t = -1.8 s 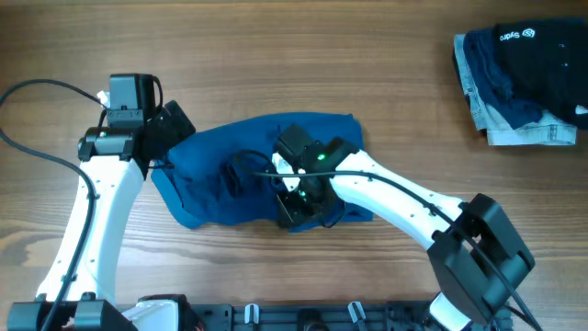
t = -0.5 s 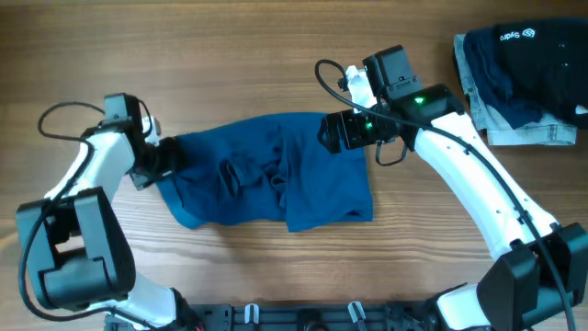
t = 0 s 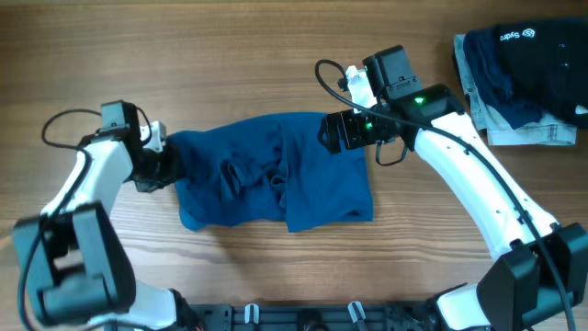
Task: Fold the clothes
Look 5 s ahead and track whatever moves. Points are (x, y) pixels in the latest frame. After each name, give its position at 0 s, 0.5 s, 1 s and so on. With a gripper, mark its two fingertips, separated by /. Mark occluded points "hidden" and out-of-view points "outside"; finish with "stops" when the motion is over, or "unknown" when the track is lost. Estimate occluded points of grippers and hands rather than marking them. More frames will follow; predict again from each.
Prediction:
blue shirt: (276, 172) (289, 169) (310, 171) (316, 168) (316, 167) (316, 167) (316, 167) (329, 174) (335, 178) (338, 181) (324, 182)
robot's left gripper: (184, 175)/(184, 175) (223, 138)/(223, 138) (322, 131)/(322, 131) (364, 133)/(376, 135) (209, 77)/(247, 60) (183, 98)/(222, 82) (184, 100)/(222, 84) (183, 100)/(221, 84) stops
robot's right gripper: (320, 138)/(360, 128) (331, 134)/(371, 129) (415, 103)/(454, 118) (418, 102)/(457, 117) (372, 148)/(408, 142) (316, 190)/(333, 177) (318, 192)/(319, 191) (360, 212)/(360, 212) (377, 193)/(421, 205) (367, 146)/(406, 156) (349, 192)/(361, 193)

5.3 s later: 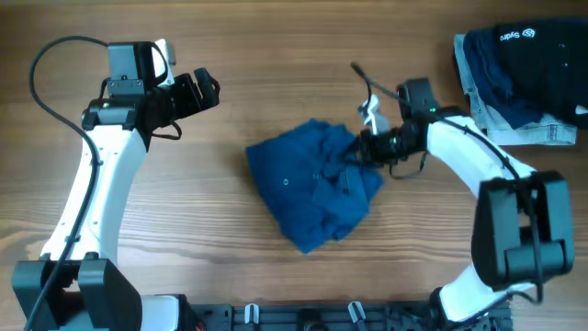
blue shirt: (314, 182) (378, 63) (505, 15) (543, 20) (546, 39) (544, 42) stops
robot's left gripper: (178, 101)/(218, 86) (178, 101)/(218, 86) (178, 101)/(218, 86) (177, 102)/(217, 86) (177, 100)/(216, 85) (176, 99)/(216, 84) (175, 99)/(215, 84) (175, 98)/(215, 83) (154, 71)/(201, 60) (149, 90)/(197, 79) (146, 114)/(195, 101)
robot's right gripper: (341, 159)/(342, 159) (399, 26)/(400, 27) outside outside (576, 59)/(575, 66) outside (552, 37)/outside (549, 43)/outside outside (565, 36)/outside (547, 43)/(586, 60)

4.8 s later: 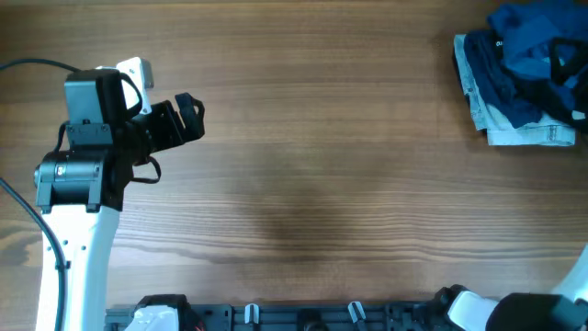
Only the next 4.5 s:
robot's left gripper: (153, 119)/(200, 106) (137, 110)/(187, 108) (158, 179)/(201, 176) (151, 177)/(195, 174) stops
robot's right gripper: (553, 40)/outside (546, 44)/(585, 61) (545, 45)/(584, 62) (545, 45)/(584, 62) (528, 38)/(571, 49) (435, 84)/(504, 69) (408, 173)/(456, 165) (413, 172)/(463, 165) stops

